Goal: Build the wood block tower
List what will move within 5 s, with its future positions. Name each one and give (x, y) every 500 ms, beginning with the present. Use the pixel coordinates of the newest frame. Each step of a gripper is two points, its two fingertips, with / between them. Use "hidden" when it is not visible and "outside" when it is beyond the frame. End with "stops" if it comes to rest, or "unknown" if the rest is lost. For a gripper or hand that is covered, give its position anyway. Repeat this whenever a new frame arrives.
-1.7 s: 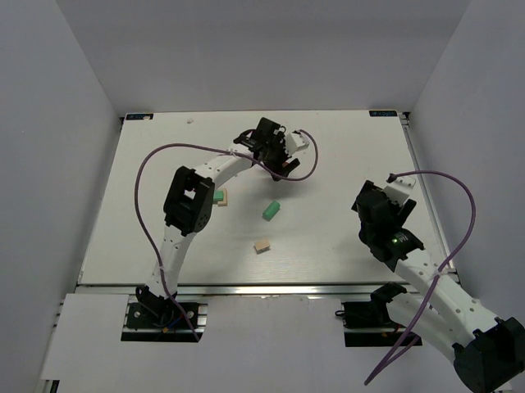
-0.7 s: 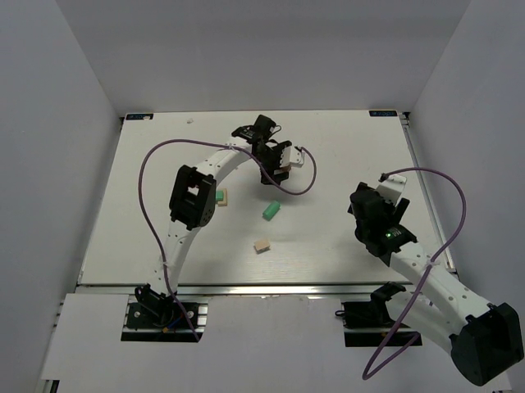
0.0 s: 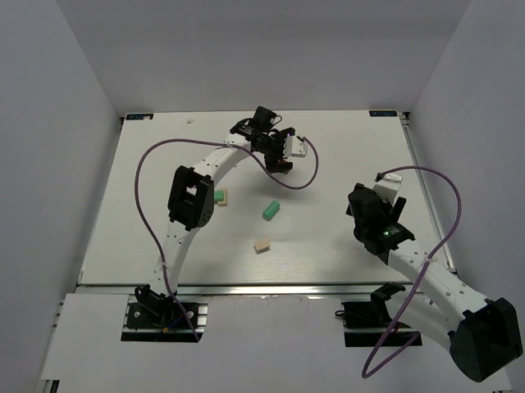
robot's left gripper: (288, 150)/(286, 172) (289, 159)/(287, 180) (287, 167)/(286, 176) (276, 175)/(275, 184) (240, 173)/(240, 183) (221, 177)/(222, 187) (216, 186)/(217, 196) stops
robot's right gripper: (361, 202)/(388, 211) (361, 202)/(387, 211) (360, 202)/(387, 210) (362, 202)/(389, 211) (366, 204)/(392, 213) (370, 207)/(396, 216) (371, 206)/(397, 216) (375, 206)/(401, 217) (379, 206)/(405, 217) stops

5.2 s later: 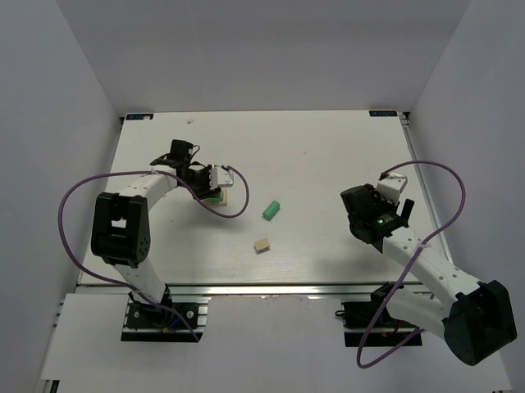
robot's left gripper: (216, 186)/(216, 196) (215, 188)/(216, 197) (216, 188)/(216, 197) (216, 187)/(217, 197) (216, 187)/(217, 199) (215, 182)/(217, 205) (214, 178)/(217, 201) (209, 138)/(221, 163) (226, 119)/(247, 126) (264, 191)/(283, 201) (268, 212)/(278, 217)
robot's right gripper: (379, 206)/(406, 217) (379, 206)/(406, 217) (379, 206)/(405, 217) (379, 207)/(405, 217) (379, 207)/(405, 218) (379, 207)/(405, 217) (379, 206)/(405, 217) (372, 200)/(400, 210) (340, 204)/(367, 210) (339, 196)/(366, 203) (339, 199)/(365, 206)

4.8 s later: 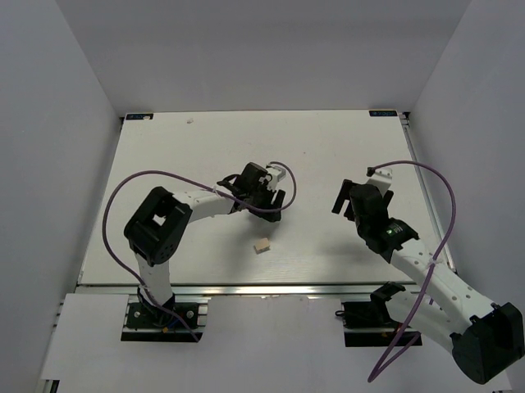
green cylinder block: hidden hidden (284, 180) (293, 179) (298, 176) (300, 175) (301, 175) (300, 174) (304, 177) (301, 193) (299, 197)
robot's left gripper: (265, 211)/(280, 218) (272, 210)/(278, 214) (279, 185)/(286, 188) (291, 185)/(294, 189) (296, 182)/(300, 187) (298, 184)/(301, 189) (298, 181)/(302, 187) (300, 180)/(308, 194) (281, 173)/(298, 193) (276, 159)/(298, 173) (287, 180)/(303, 188)
robot's right gripper: (340, 199)/(366, 205) (336, 199)/(362, 205) (315, 198)/(336, 197) (305, 195)/(318, 190) (300, 188)/(310, 184) (301, 179)/(307, 175) (297, 180)/(301, 177) (298, 177)/(302, 175) (301, 176)/(307, 172) (298, 200)/(303, 192) (296, 201)/(301, 194)

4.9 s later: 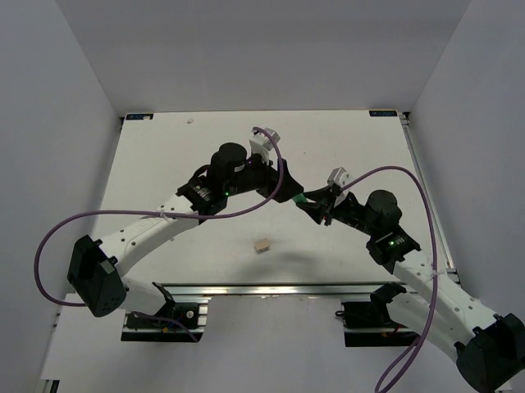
green cylinder block: (299, 197) (299, 196) (297, 195) (286, 194) hidden hidden (212, 186) stops
robot's left gripper: (286, 179)/(303, 188) (290, 185)/(302, 191) (295, 188)/(301, 191) (288, 187)/(295, 190) (249, 177)/(259, 178) (202, 170)/(211, 168) (203, 176)/(212, 174) (206, 179)/(215, 178) stops
robot's right gripper: (297, 202)/(301, 194) (297, 199)/(302, 191) (297, 199)/(302, 191) (293, 204)/(305, 186) (298, 194)/(317, 177) (310, 191)/(334, 182) (317, 189)/(343, 183) stops

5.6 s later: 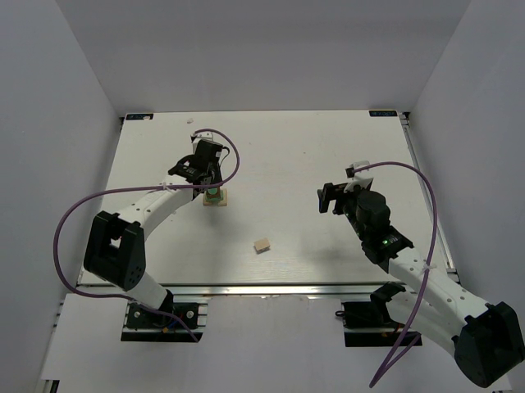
robot's left gripper: (206, 181)/(215, 179) (206, 181)/(215, 179) (206, 181)/(215, 180) (206, 181)/(215, 180) (206, 181)/(215, 180) (205, 182)/(215, 180) (201, 180)/(218, 178) (193, 165)/(220, 160) (238, 184)/(265, 190) (252, 239)/(271, 253) (256, 244)/(268, 253)

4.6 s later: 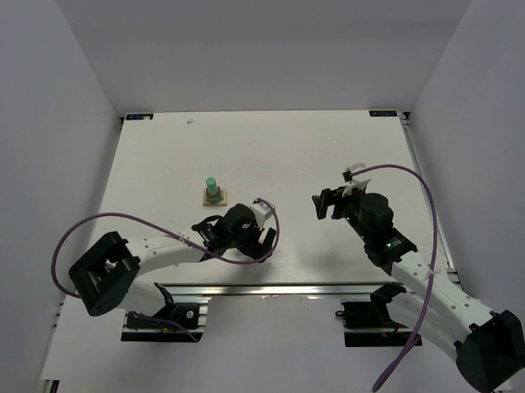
small light wood block: hidden (268, 245) hidden (277, 237) (287, 229) (293, 234) (291, 236) (290, 233) (291, 219) (298, 209) (304, 216)
robot's left gripper: (253, 240)/(271, 253) (259, 246)/(267, 252) (263, 243)/(272, 249) (273, 235)/(280, 241) (288, 212)/(293, 221) (293, 231)/(294, 242) (294, 234)/(293, 246) (293, 234)/(293, 245) (276, 210)/(287, 236) (227, 195)/(254, 201) (219, 198)/(246, 201)
robot's right gripper: (313, 196)/(337, 188) (313, 195)/(337, 187) (313, 195)/(337, 186) (309, 198)/(332, 188) (298, 220)/(311, 199) (294, 242)/(296, 223) (294, 243)/(294, 228) (291, 240)/(291, 230) (289, 218)/(292, 210) (296, 208)/(304, 205) (297, 217)/(304, 212)

